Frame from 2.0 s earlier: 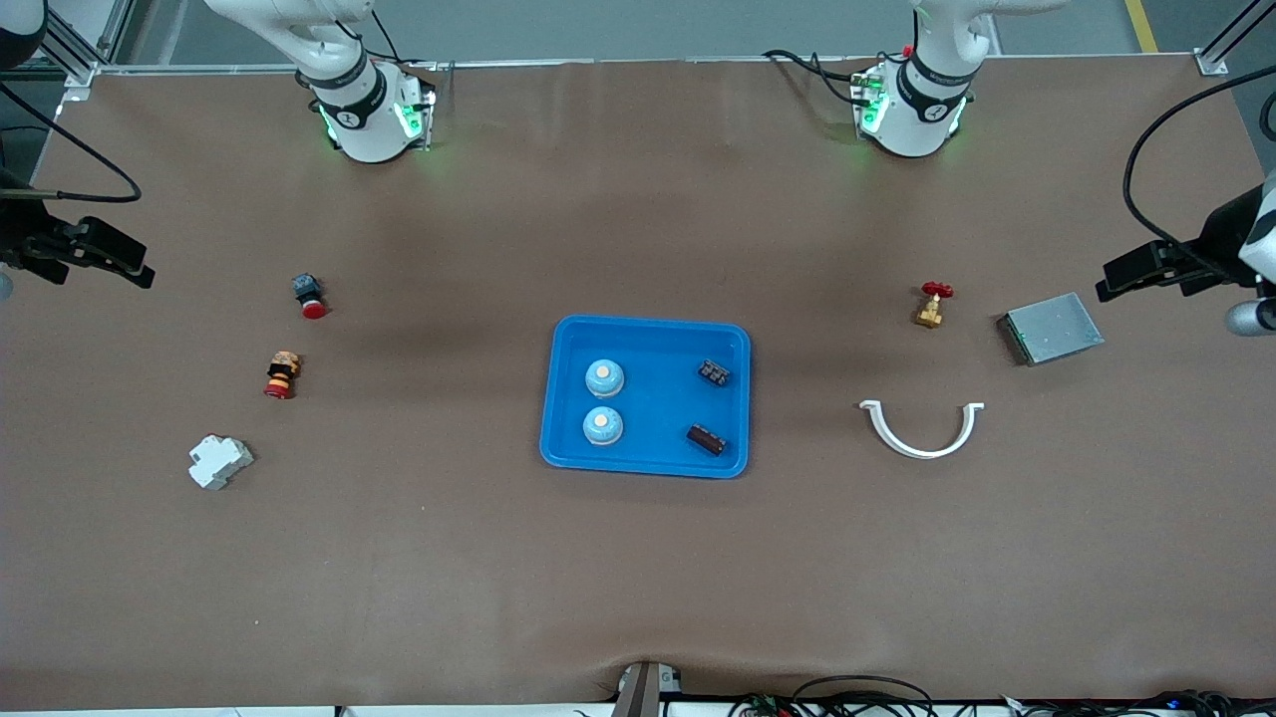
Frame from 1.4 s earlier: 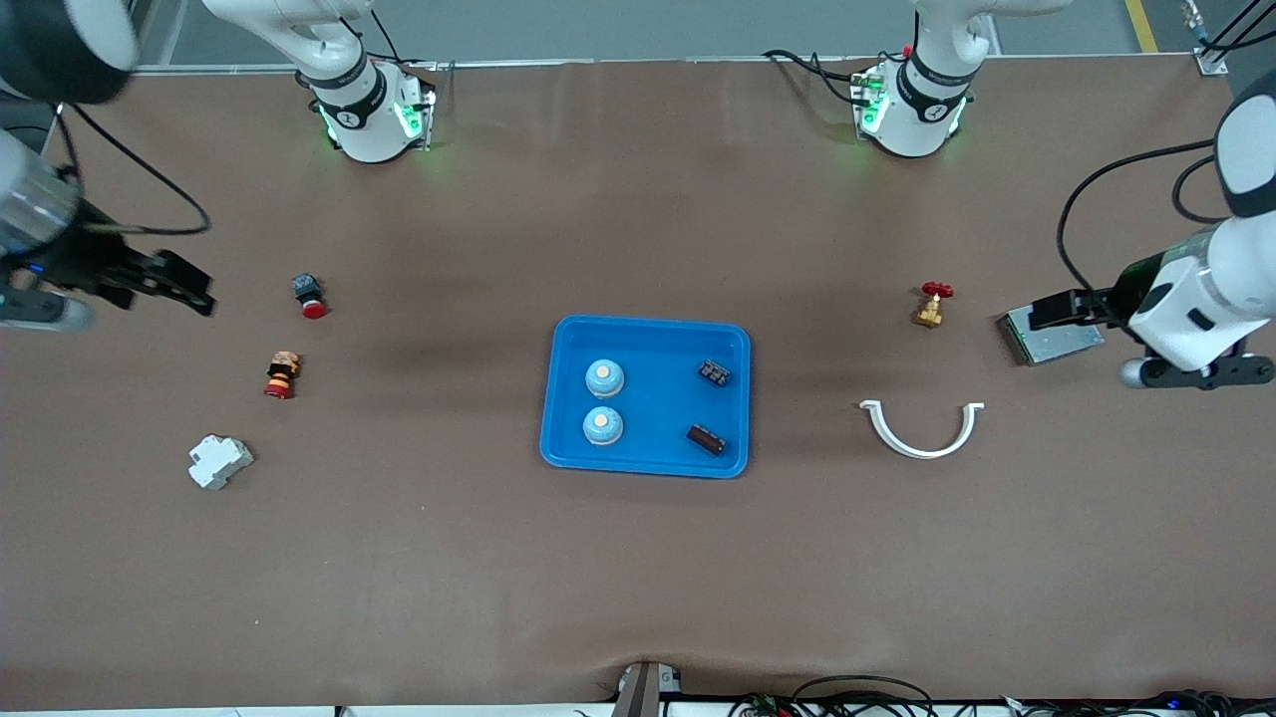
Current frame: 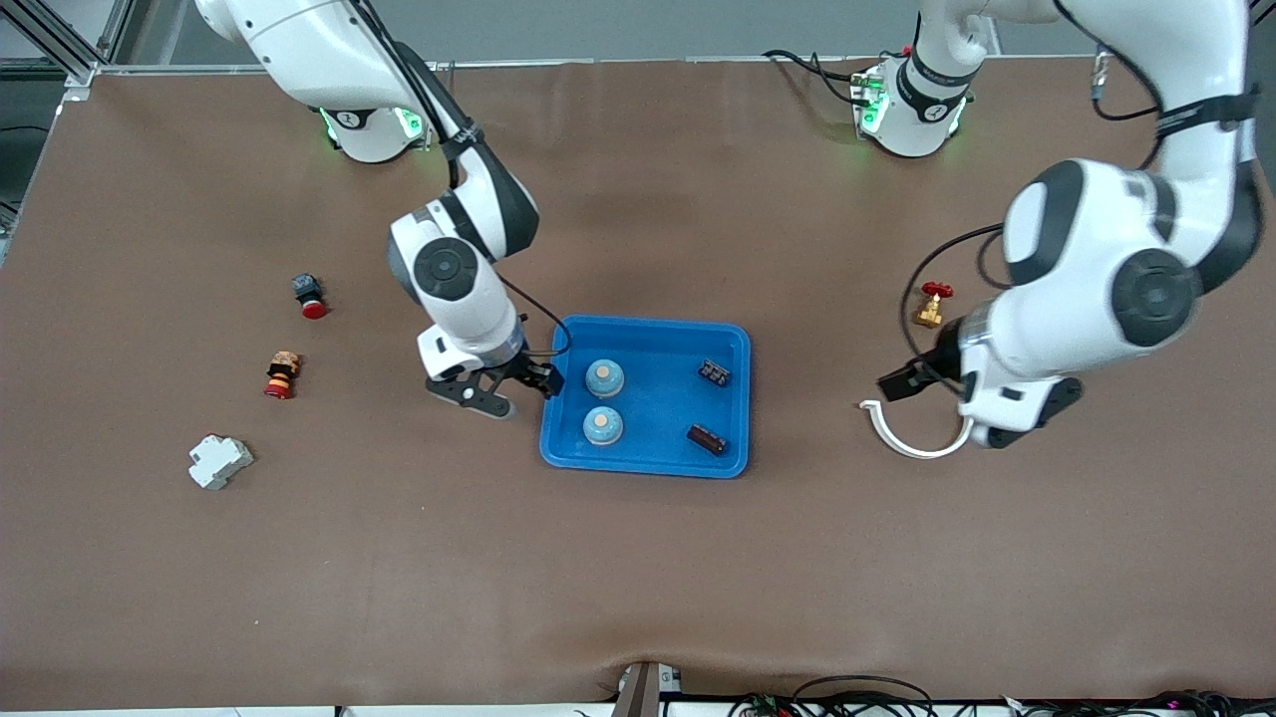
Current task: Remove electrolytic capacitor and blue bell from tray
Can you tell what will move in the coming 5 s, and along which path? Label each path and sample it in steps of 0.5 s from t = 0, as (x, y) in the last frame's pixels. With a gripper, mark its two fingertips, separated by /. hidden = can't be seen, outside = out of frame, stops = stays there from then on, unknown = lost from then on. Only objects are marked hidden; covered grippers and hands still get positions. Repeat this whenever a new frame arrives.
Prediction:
blue bell: (604, 376) (604, 376) (604, 376) (605, 378) (577, 387) (493, 399) (409, 412) (352, 428) (302, 445) stops
robot's left gripper: (885, 385)/(938, 352) (780, 427)/(815, 381) (744, 461)/(768, 412) (712, 450)/(736, 402) (711, 441)/(734, 395) (709, 456)/(731, 410) (708, 460)/(730, 415) (703, 457)/(725, 413) (701, 454)/(724, 411) (708, 444)/(715, 430) (722, 448)/(730, 433)
robot's right gripper: (499, 376)/(548, 392) (549, 371)/(596, 390) (569, 365)/(615, 384) (576, 369)/(621, 389) (595, 371)/(626, 383) (572, 372)/(604, 386) (407, 402)/(447, 410) (288, 433)/(328, 432) (264, 451)/(302, 446) (284, 448)/(318, 445) (283, 453)/(316, 449)

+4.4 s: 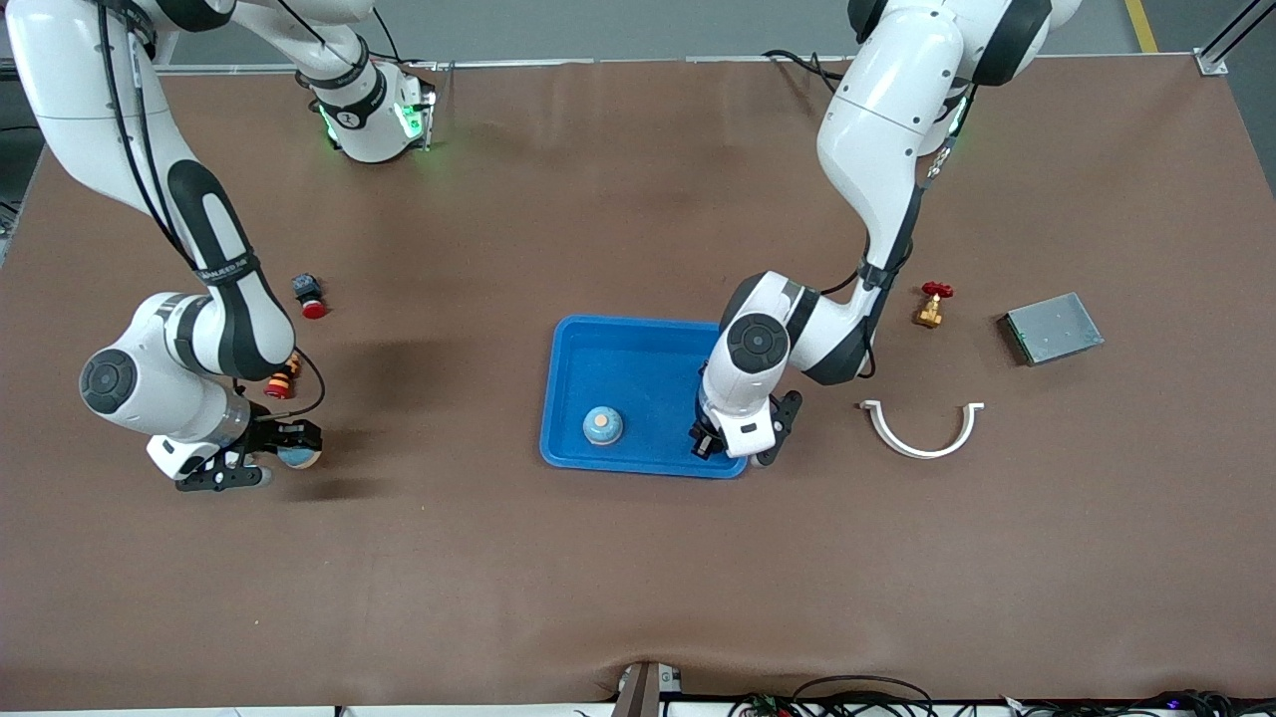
dark brown cylindrical capacitor: (706, 438) (710, 440) (753, 438) (855, 422) (927, 380) (929, 376) (915, 389) (912, 396) (913, 396) (913, 396) hidden
robot's left gripper: (707, 446)/(717, 425) (711, 449)/(719, 434) (762, 436)/(775, 422) (859, 417)/(875, 406) (939, 376)/(955, 367) (925, 375)/(940, 368) (912, 392)/(927, 386) (913, 401)/(928, 394) (904, 410)/(943, 393) (898, 405)/(946, 375) (796, 414)/(832, 369)
robot's right gripper: (282, 449)/(317, 445) (282, 452)/(315, 448) (283, 454)/(316, 451) (283, 456)/(318, 452) (269, 460)/(318, 453) (368, 440)/(422, 448) (500, 396)/(556, 413) (562, 399)/(612, 421) (580, 409)/(628, 429) stops

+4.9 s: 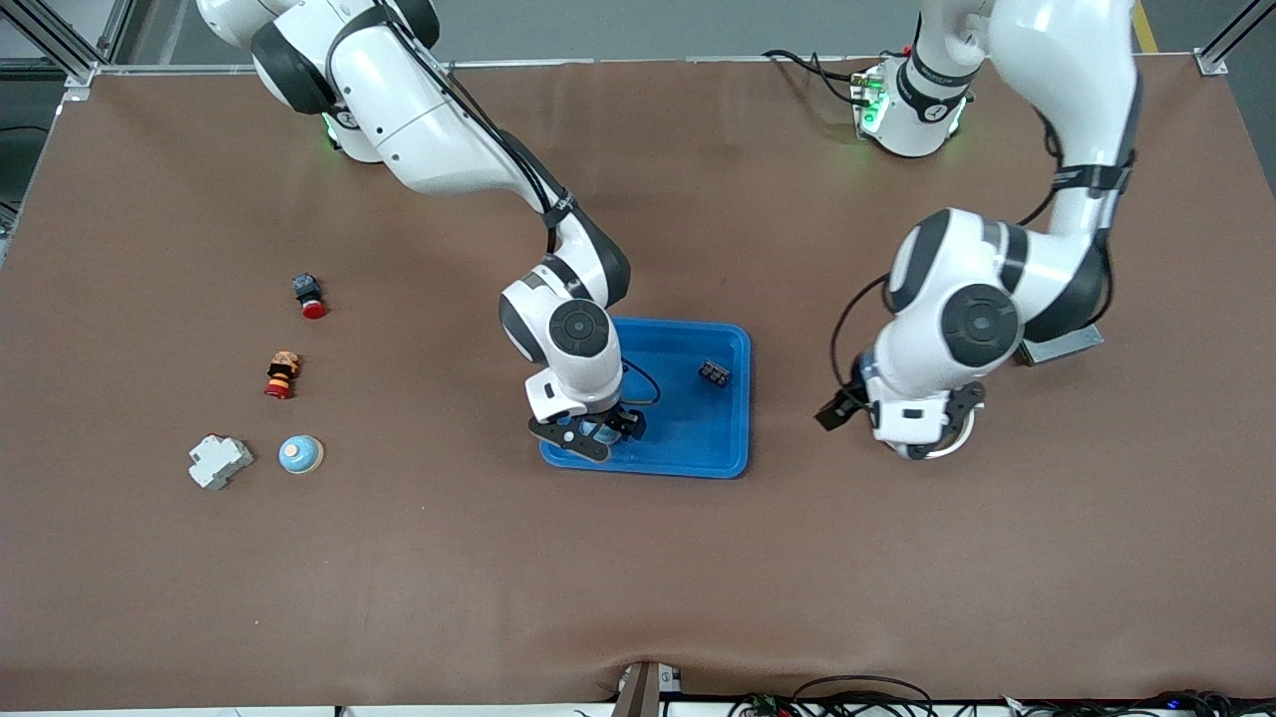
blue bell: (602, 424) (602, 424) (578, 434) (552, 446) (465, 473) (402, 484) (369, 485) (356, 478) (345, 471) stops
black electrolytic capacitor: (714, 372) (714, 372) hidden hidden hidden hidden hidden hidden hidden hidden (893, 479)
robot's left gripper: (828, 412)/(869, 371) (753, 433)/(773, 381) (711, 419)/(727, 368) (706, 412)/(723, 363) (713, 404)/(730, 357) (712, 405)/(730, 358) (706, 402)/(724, 355) (710, 390)/(720, 367) (713, 391)/(719, 374) (777, 446)/(784, 427) (894, 490)/(900, 470)
robot's right gripper: (579, 415)/(626, 434) (588, 419)/(620, 433) (592, 416)/(625, 431) (532, 434)/(568, 446) (439, 468)/(478, 475) (383, 484)/(422, 485) (345, 487)/(383, 484) (344, 476)/(381, 472) (321, 474)/(357, 470) (326, 469)/(362, 465) (334, 466)/(370, 462)

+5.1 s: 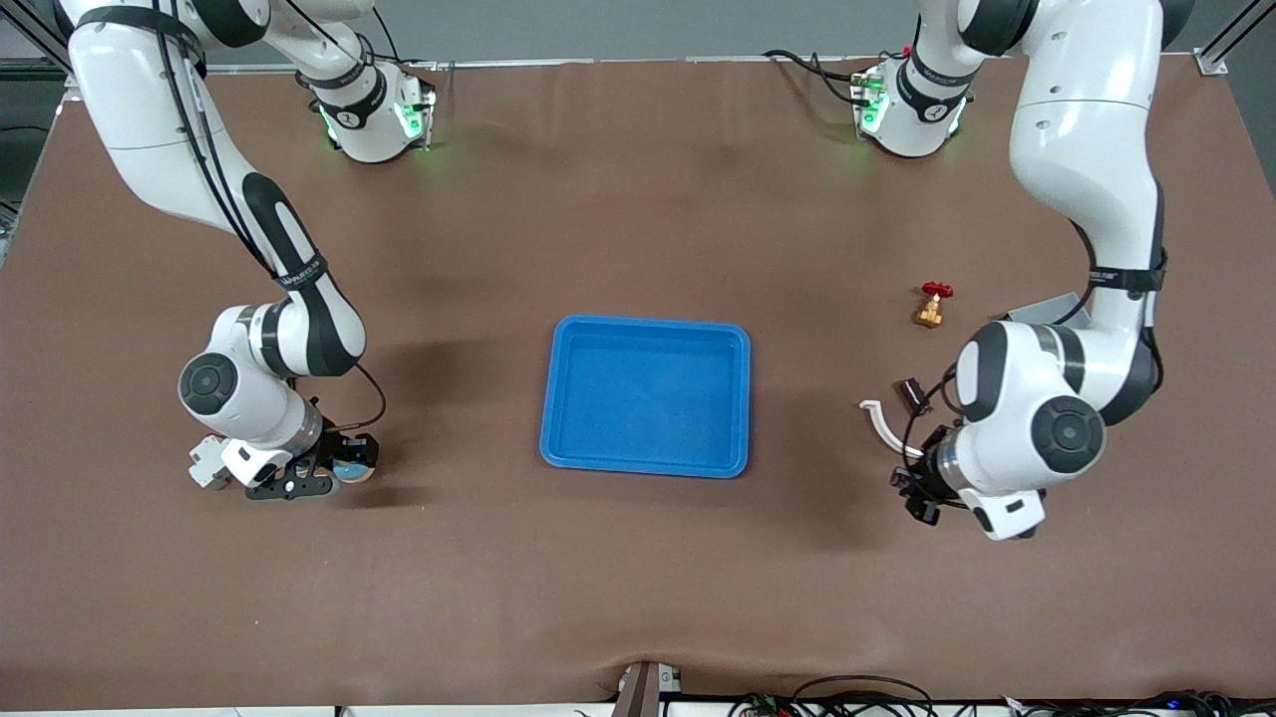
black electrolytic capacitor: (907, 482) (929, 488) (934, 494) stops
robot's left gripper: (907, 492)/(913, 472) (929, 498)/(935, 479) (928, 504)/(932, 485) (942, 505)/(946, 487) (938, 508)/(942, 489) (937, 517)/(945, 481) (957, 527)/(978, 479) (1024, 493)/(1063, 456) (1085, 420)/(1142, 396) (1127, 319)/(1200, 304) (1113, 301)/(1193, 290)
robot's right gripper: (335, 465)/(371, 462) (337, 464)/(372, 462) (338, 463)/(374, 462) (337, 463)/(374, 462) (335, 464)/(387, 463) (336, 472)/(388, 470) (324, 472)/(376, 466) (316, 471)/(368, 465) (317, 481)/(370, 475) (348, 489)/(370, 487) (358, 490)/(358, 490)

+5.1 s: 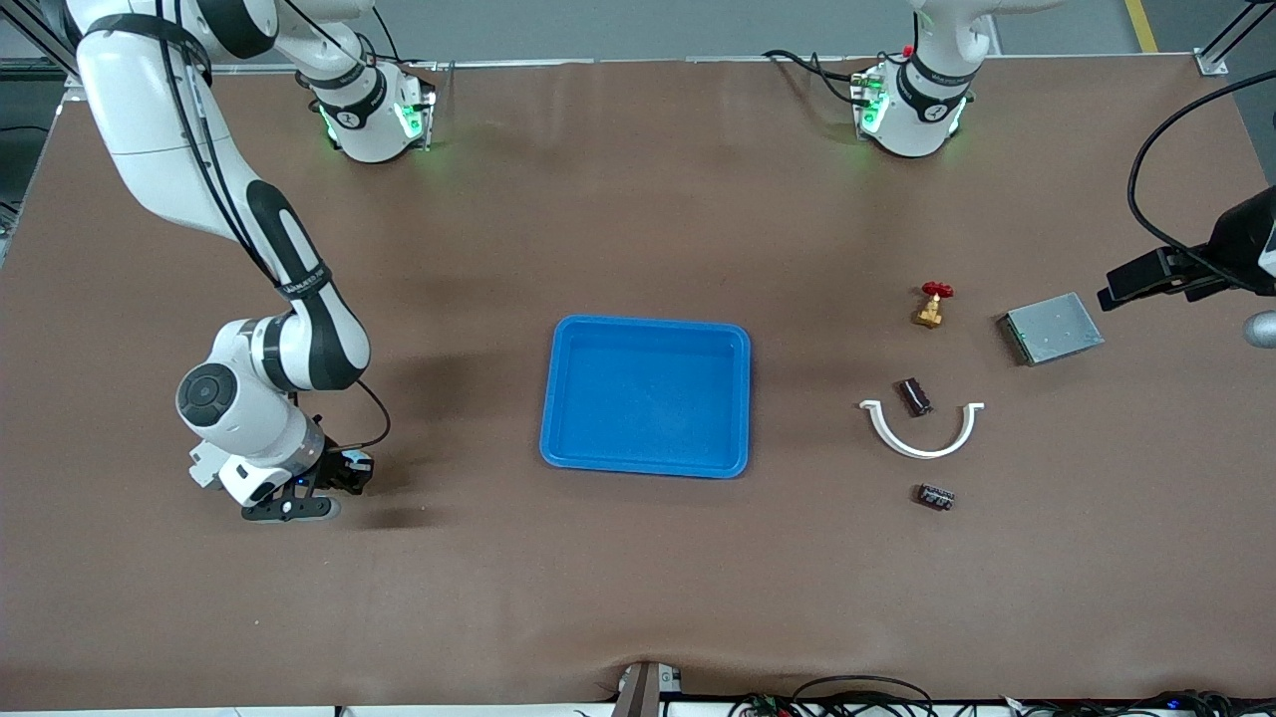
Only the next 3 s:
robot's left gripper: (1102, 304)/(1181, 295) (1085, 317)/(1159, 306) (1093, 312)/(1167, 299) (1113, 318)/(1189, 304) (1129, 317)/(1205, 303) (1109, 312)/(1190, 305) (1109, 310)/(1190, 304)
robot's right gripper: (357, 489)/(358, 489) (359, 486)/(360, 486) (337, 490)/(360, 488) (287, 485)/(345, 480) (216, 462)/(281, 460) (157, 416)/(224, 420) (130, 362)/(201, 365)

